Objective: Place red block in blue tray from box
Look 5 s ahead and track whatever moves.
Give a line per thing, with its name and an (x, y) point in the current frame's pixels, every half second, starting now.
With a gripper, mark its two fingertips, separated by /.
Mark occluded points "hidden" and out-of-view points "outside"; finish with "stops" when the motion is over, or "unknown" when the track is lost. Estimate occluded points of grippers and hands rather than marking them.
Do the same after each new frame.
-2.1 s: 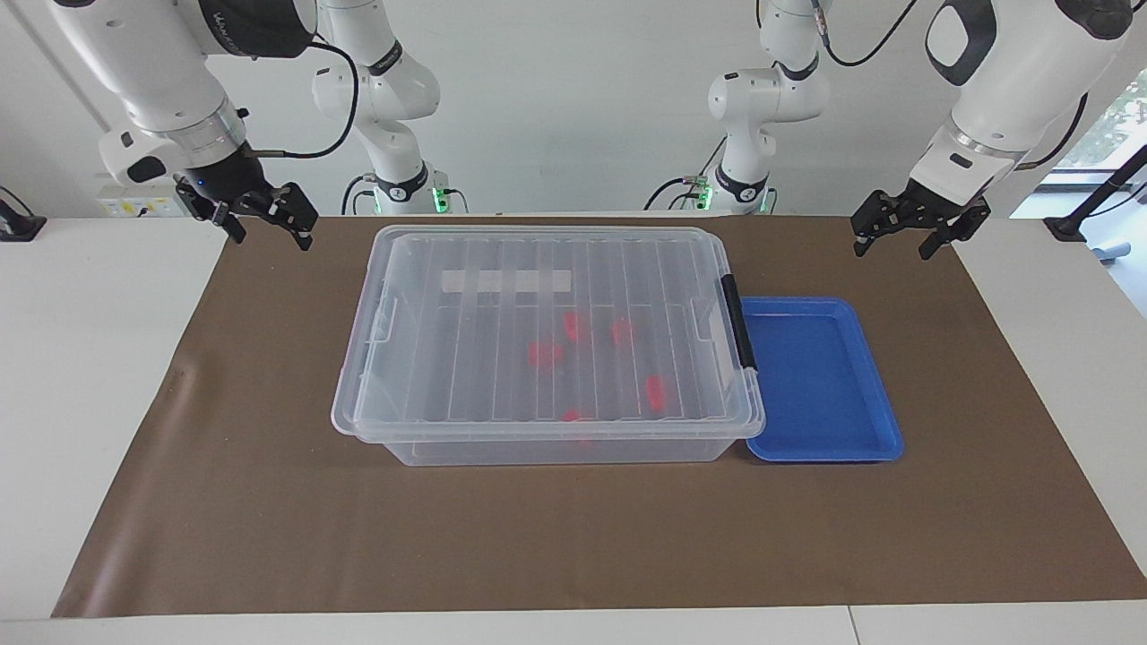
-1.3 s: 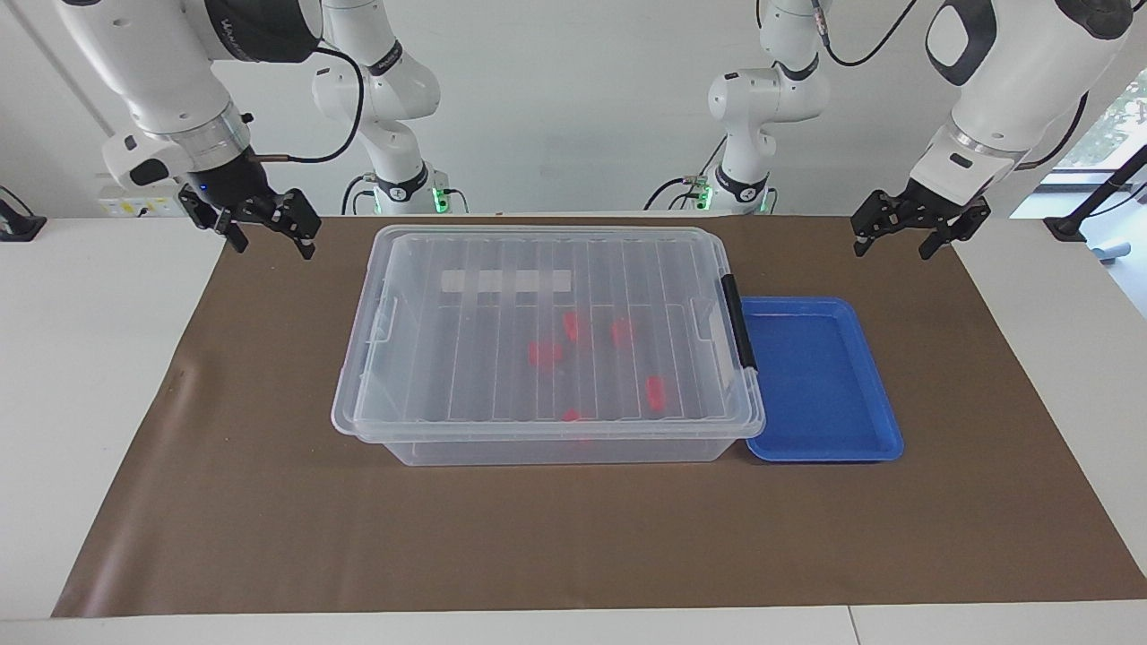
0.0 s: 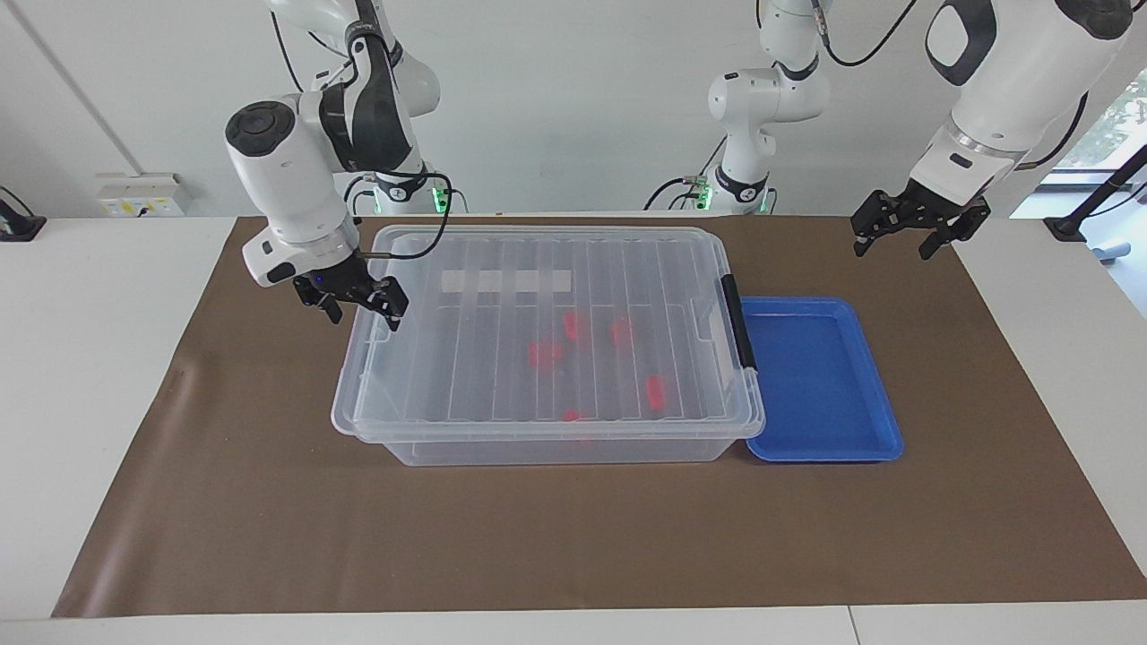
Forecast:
clear plastic box lid: (547, 326) (539, 326) (518, 326) (509, 326) (476, 324) (452, 324) (428, 322) (420, 322) stops
robot's left gripper: (866, 249)/(927, 251) (866, 249)/(927, 251) (866, 249)/(927, 251) (866, 249)/(927, 251) (866, 249)/(927, 251) (866, 249)/(927, 251) (856, 250)/(918, 253) (745, 263)/(806, 266) (661, 312)/(714, 314) (648, 354)/(697, 355) (637, 381)/(683, 380)
robot's right gripper: (340, 320)/(394, 327) (331, 324)/(385, 327) (304, 328)/(359, 328) (281, 330)/(337, 328) (250, 330)/(306, 326) (225, 327)/(282, 324) (201, 325)/(258, 320) (191, 323)/(248, 318) (185, 322)/(243, 317) (179, 322)/(239, 316) (186, 297)/(250, 292)

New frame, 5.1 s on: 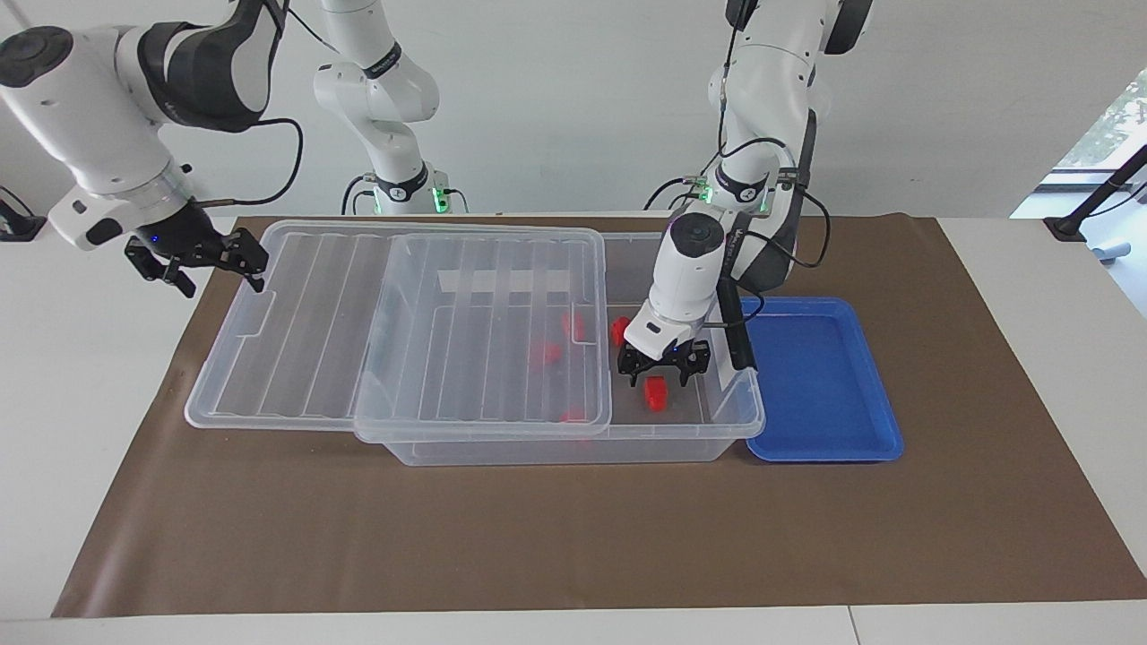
clear plastic box lid: (412, 322) (412, 322) (412, 322) (412, 322) (412, 322) (412, 322) (412, 322) (412, 322) (422, 324) (455, 326) (493, 326)
red block: (656, 392) (658, 391) (673, 369) (726, 328) (798, 333) (817, 368) (811, 387) stops
robot's left gripper: (636, 384)/(682, 383) (646, 392)/(665, 391) (663, 374)/(682, 373) (714, 311)/(734, 310) (796, 330)/(816, 330) (806, 368)/(825, 368) (806, 384)/(826, 384) (804, 369)/(853, 368) (839, 321)/(897, 319) (863, 275)/(926, 272) (853, 266)/(913, 264)
robot's right gripper: (195, 291)/(259, 286) (246, 231)/(310, 230) (244, 239)/(307, 240) (240, 243)/(303, 244) (213, 269)/(277, 269) (188, 280)/(211, 279) (186, 305)/(187, 305) (207, 311)/(207, 311) (234, 323)/(235, 323) (264, 328)/(265, 328) (316, 331)/(316, 331)

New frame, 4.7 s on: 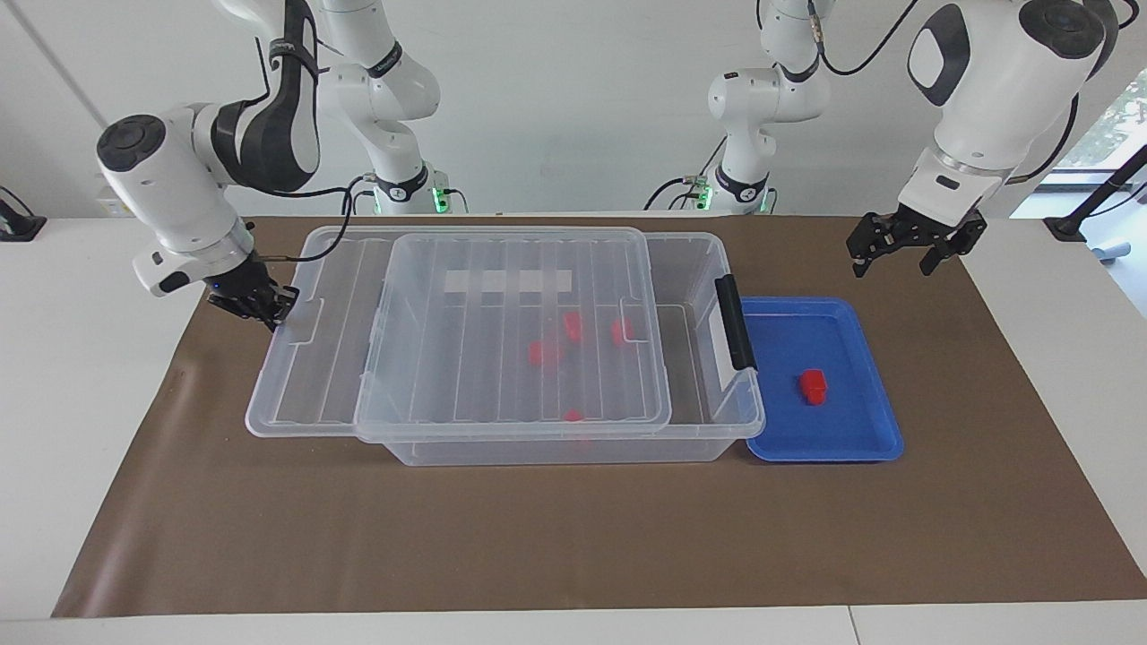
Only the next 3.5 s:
clear plastic box lid: (468, 326) (505, 326) (535, 326) (545, 326) stops
robot's left gripper: (865, 270)/(928, 267) (850, 266)/(910, 265) (868, 262)/(927, 261) (868, 254)/(928, 254) (864, 252)/(925, 252) (866, 245)/(926, 246) stops
robot's right gripper: (278, 329)/(279, 329) (325, 330)/(325, 330) (340, 329)/(341, 330) (355, 328)/(356, 328) (355, 328)/(356, 328) (341, 312)/(342, 312) (273, 259)/(274, 259) (231, 256)/(276, 257)

